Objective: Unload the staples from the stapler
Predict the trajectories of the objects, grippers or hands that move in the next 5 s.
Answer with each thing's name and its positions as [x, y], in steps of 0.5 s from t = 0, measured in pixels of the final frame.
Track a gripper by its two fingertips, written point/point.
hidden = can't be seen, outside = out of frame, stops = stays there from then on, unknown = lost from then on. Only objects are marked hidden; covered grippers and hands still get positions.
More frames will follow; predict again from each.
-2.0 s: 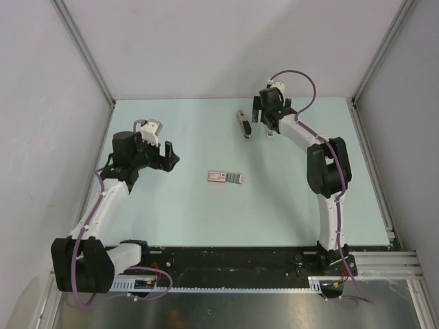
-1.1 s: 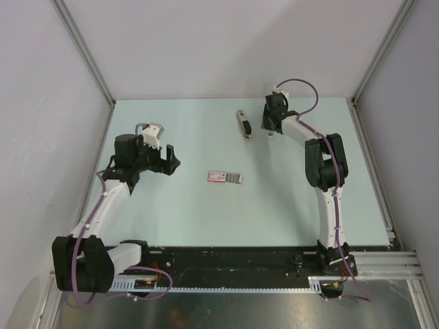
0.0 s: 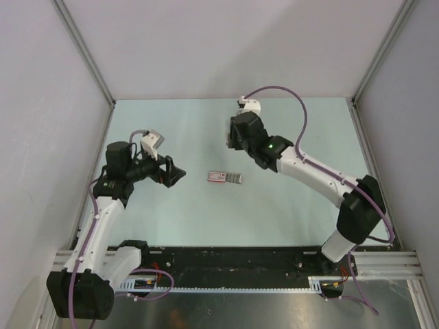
light blue stapler: [230, 133] [196, 159] [179, 172] [175, 176] [175, 178] [178, 183] [179, 188] [181, 183] [183, 172] hidden [165, 169]
robot's left gripper: [169, 161]/[185, 172] [172, 176]/[185, 191] [167, 182]/[177, 197] [170, 188]/[177, 199] [169, 191]/[171, 193] [164, 189]/[165, 190] [160, 186]/[160, 187] [167, 183]/[172, 193] [167, 166]/[180, 184] [154, 157]/[172, 170] [154, 158]/[171, 168]
robot's right gripper: [231, 137]/[238, 137] [198, 162]/[206, 161] [183, 177]/[190, 176] [178, 182]/[185, 181] [178, 186]/[185, 185] [181, 199]/[187, 197] [184, 206]/[190, 203] [183, 194]/[189, 191] [181, 179]/[187, 177] [168, 174]/[174, 172] [166, 183]/[181, 178]

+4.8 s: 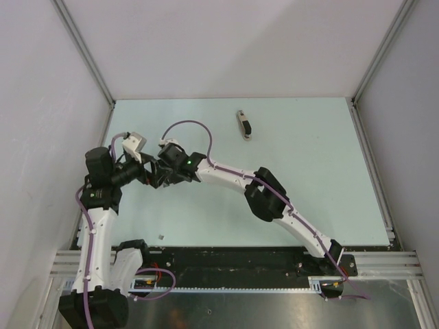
beige and black stapler: [244, 125] [244, 125] [244, 125] [244, 125] [244, 125] [244, 125] [244, 125] [244, 125] [244, 125] [236, 131] [211, 151]
red and white staple box: hidden [225, 178] [225, 178] [226, 180] [229, 193] [234, 197] stops
robot's left gripper: [154, 158]/[171, 169] [153, 157]/[171, 168] [153, 157]/[171, 168] [153, 157]/[171, 167] [153, 157]/[171, 168] [154, 158]/[172, 169] [156, 159]/[173, 169] [158, 160]/[174, 170] [158, 160]/[174, 170] [162, 163]/[178, 174] [181, 170]/[194, 179]
robot's right gripper: [166, 182]/[179, 177] [177, 177]/[191, 171] [210, 165]/[224, 162] [213, 172]/[226, 169] [218, 186]/[229, 184] [228, 181]/[242, 179] [234, 120]/[250, 120] [243, 128]/[257, 128] [242, 127]/[251, 127] [241, 133]/[247, 133] [206, 155]/[212, 156]

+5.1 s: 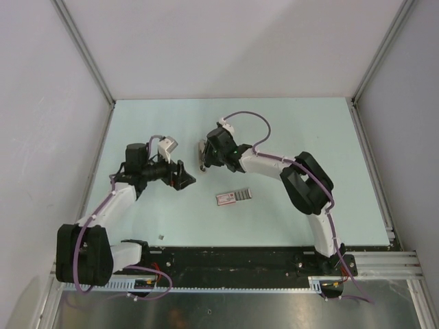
beige and black stapler: [203, 156] [196, 155] [195, 156] [201, 151] [202, 155] [205, 158] [208, 165] [209, 167] [211, 168] [220, 163] [240, 151]
robot's left gripper: [182, 169]/[195, 179] [188, 170]/[200, 180] [192, 166]/[200, 173] [193, 167]/[194, 168] [189, 167]/[190, 168] [189, 163]/[189, 164] [188, 163]/[189, 164] [190, 161]/[190, 161] [190, 159]/[190, 160] [202, 161]/[207, 172] [202, 167]/[211, 184]
robot's right gripper: [202, 157]/[208, 159] [196, 157]/[201, 159] [193, 161]/[198, 163] [193, 161]/[198, 164] [196, 170]/[201, 170] [201, 180]/[206, 179] [212, 190]/[217, 188] [218, 193]/[223, 190] [225, 197]/[230, 194] [221, 175]/[226, 173] [243, 154]/[249, 153]

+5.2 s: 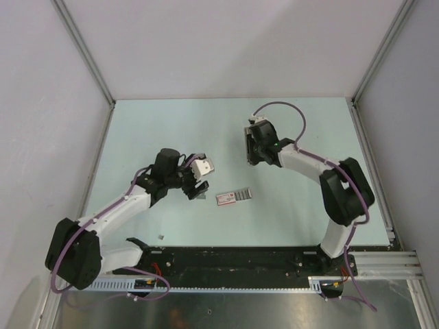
red and white staple box: [234, 197] [234, 197] [234, 197] [234, 197] [234, 199] [236, 207] stops
robot's left gripper: [200, 172]/[207, 188] [193, 179]/[200, 195] [193, 184]/[198, 199] [194, 186]/[197, 202] [194, 186]/[197, 202] [195, 187]/[197, 203] [198, 185]/[199, 201] [202, 191]/[202, 202] [202, 196]/[202, 202] [202, 201]/[201, 207] [201, 183]/[202, 199]
robot's right gripper: [249, 157]/[255, 156] [247, 157]/[259, 156] [236, 152]/[248, 150] [233, 182]/[242, 180] [238, 192]/[245, 190] [240, 200]/[247, 199] [241, 188]/[249, 188] [243, 185]/[250, 185] stops

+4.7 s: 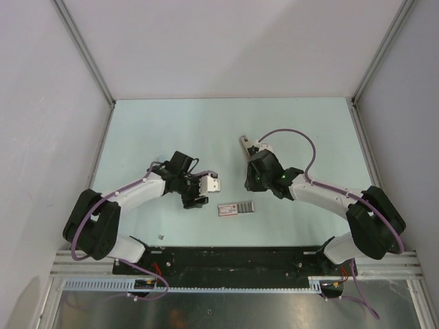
robot's left gripper: [202, 191]/[202, 206] [200, 187]/[202, 202] [200, 193]/[201, 206] [203, 198]/[203, 208] [203, 206]/[202, 215] [204, 208]/[203, 220] [207, 205]/[206, 216] [207, 209]/[207, 212] [205, 208]/[205, 214] [206, 213]/[206, 213] [225, 169]/[226, 170]
robot's right gripper: [246, 185]/[250, 185] [247, 184]/[251, 184] [249, 184]/[253, 184] [249, 185]/[253, 185] [250, 184]/[254, 184] [250, 185]/[254, 184] [251, 184]/[254, 184] [253, 185]/[254, 185] [253, 184]/[254, 184] [253, 183]/[254, 183] [249, 170]/[255, 170]

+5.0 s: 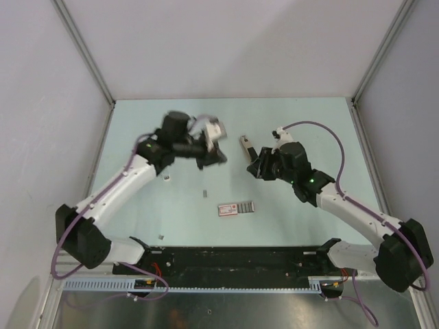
grey staple strip: hidden [222, 148] [224, 147] [223, 150] [222, 151] [226, 156] [237, 182] hidden hidden hidden hidden
robot's left gripper: [226, 159]/[226, 159] [225, 140]/[225, 140] [224, 143]/[224, 143] [224, 146]/[224, 146] [224, 147]/[224, 147] [216, 140]/[216, 142] [194, 153]/[204, 158] [185, 170]/[194, 177] [185, 174]/[194, 180] stops
robot's right gripper: [248, 168]/[254, 168] [236, 150]/[240, 148] [225, 153]/[228, 150] [222, 153]/[224, 151] [220, 152]/[221, 151] [224, 157]/[225, 156] [239, 191]/[241, 191] [240, 206]/[242, 206] [242, 207]/[244, 207] stops

